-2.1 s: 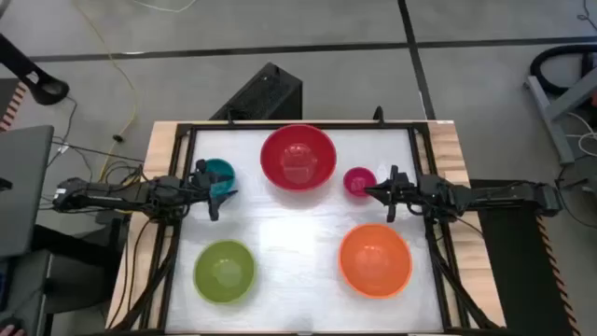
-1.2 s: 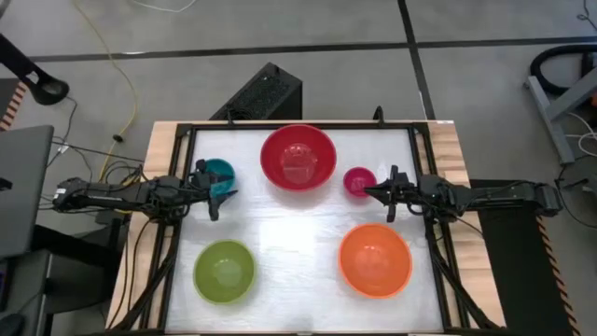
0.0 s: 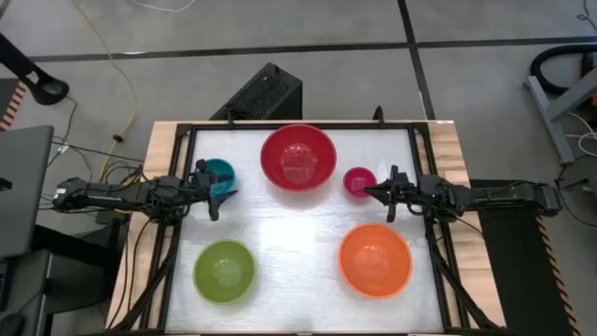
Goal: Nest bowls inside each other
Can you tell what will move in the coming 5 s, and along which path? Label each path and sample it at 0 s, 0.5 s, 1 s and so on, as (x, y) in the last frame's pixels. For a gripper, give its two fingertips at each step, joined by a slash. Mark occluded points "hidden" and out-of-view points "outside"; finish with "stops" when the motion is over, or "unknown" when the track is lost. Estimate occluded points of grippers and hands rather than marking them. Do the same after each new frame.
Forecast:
orange bowl: (375, 260) (375, 260) (375, 260) (375, 260) (375, 260) (375, 260) (375, 260) (375, 260) (356, 248) (316, 177) (303, 158)
robot's right gripper: (363, 191)/(363, 188) (363, 189)/(363, 186) (364, 185)/(364, 183) (368, 201)/(367, 195) (375, 221)/(373, 207) (382, 231)/(382, 217) (383, 231)/(385, 217) (376, 232)/(377, 226) (360, 218)/(360, 217) (327, 148)/(327, 147) (312, 129)/(313, 129)

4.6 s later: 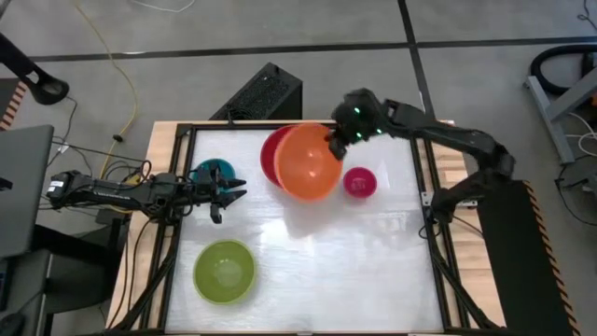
orange bowl: (308, 161) (302, 157) stops
green bowl: (225, 272) (225, 272) (225, 272) (225, 272) (225, 272) (225, 272) (225, 272) (225, 272) (246, 256) (268, 241) (286, 222)
robot's left gripper: (246, 182)/(246, 190) (246, 182)/(246, 190) (246, 182)/(246, 190) (246, 182)/(246, 190) (246, 182)/(246, 190) (247, 187)/(248, 195) (248, 194)/(248, 201) stops
robot's right gripper: (323, 140)/(323, 139) (313, 131)/(314, 131) (315, 137)/(317, 135) (313, 133)/(318, 128) (303, 151)/(306, 147) (274, 222)/(275, 216) (244, 241)/(248, 229) (239, 254)/(244, 238) (243, 250)/(245, 244) (251, 245)/(251, 244) (302, 179)/(302, 178)

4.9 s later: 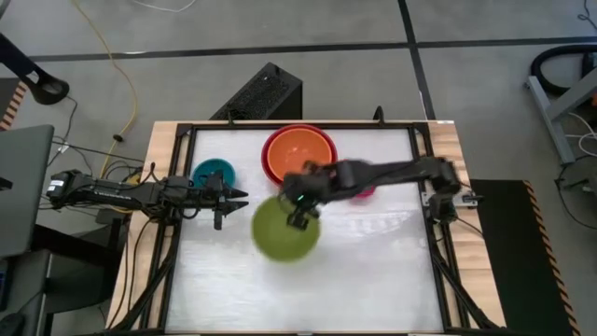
green bowl: (285, 229) (290, 198) (296, 166) (298, 156) stops
robot's left gripper: (248, 195)/(249, 202) (248, 194)/(249, 202) (248, 194)/(249, 202) (248, 194)/(249, 202) (248, 194)/(249, 202) (248, 195)/(249, 202) (248, 195)/(249, 202) (248, 195)/(249, 202) (230, 177)/(233, 183) (223, 191)/(226, 197) (223, 187)/(229, 197)
robot's right gripper: (291, 198)/(291, 197) (321, 132)/(321, 131) (315, 137)/(316, 136) (310, 141)/(312, 140) (309, 138)/(314, 136) (312, 131)/(316, 129) (322, 151)/(323, 151) (280, 179)/(281, 177) (248, 203)/(249, 195) (275, 188)/(276, 178) (300, 194)/(300, 185)

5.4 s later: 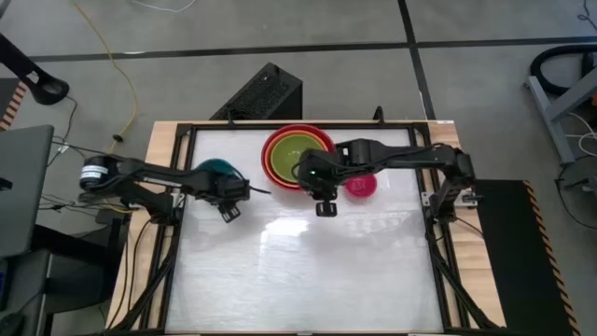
teal bowl: (215, 178) (220, 179) (250, 224) (258, 239) (266, 254) (276, 238) (288, 202) (301, 167) (300, 158) stops
robot's left gripper: (223, 193)/(228, 201) (229, 198)/(229, 198) (239, 246)/(239, 247) (246, 261)/(246, 262) (256, 274)/(256, 274) (262, 271)/(258, 274) (254, 246)/(247, 257) (237, 219)/(235, 232) (245, 214)/(247, 226) stops
robot's right gripper: (310, 195)/(310, 188) (327, 195)/(327, 190) (314, 218)/(312, 213) (293, 256)/(286, 242) (292, 282)/(282, 270) (290, 281)/(289, 280) (301, 257)/(301, 256) (304, 197)/(303, 196) (297, 168)/(297, 167) (293, 175)/(293, 174) (296, 173)/(296, 168)

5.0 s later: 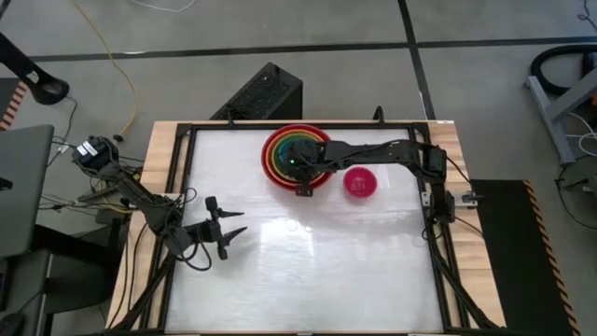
small pink bowl: (359, 182) (359, 182) (359, 182) (359, 182) (359, 182) (359, 181) (358, 166) (333, 140) (305, 144) (300, 151) (300, 155)
robot's right gripper: (296, 173)/(296, 168) (296, 170)/(298, 155) (321, 180)/(321, 179) (348, 193)/(351, 185) (355, 203)/(360, 189) (353, 199)/(358, 186) (355, 190)/(355, 189) (328, 155)/(328, 154) (292, 164)/(293, 163) stops

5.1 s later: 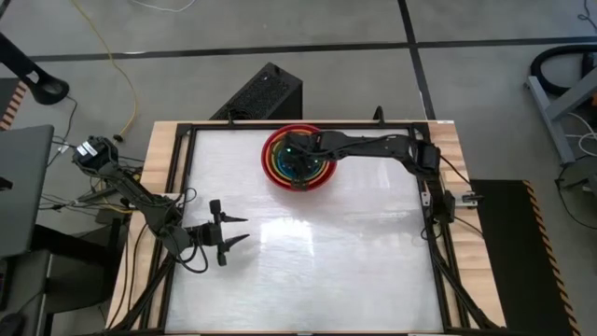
robot's left gripper: (248, 221)/(250, 234) (248, 221)/(250, 234) (248, 222)/(250, 235) (250, 226)/(251, 240) (248, 219)/(249, 232) (233, 192)/(233, 198) (235, 205)/(235, 205) stops
robot's right gripper: (294, 168)/(295, 167) (296, 167)/(297, 164) (294, 167)/(298, 156) (313, 178)/(315, 170) (342, 204)/(342, 204) (347, 190)/(347, 190) (357, 188)/(357, 188) (364, 184)/(364, 184) (371, 184)/(371, 183) stops

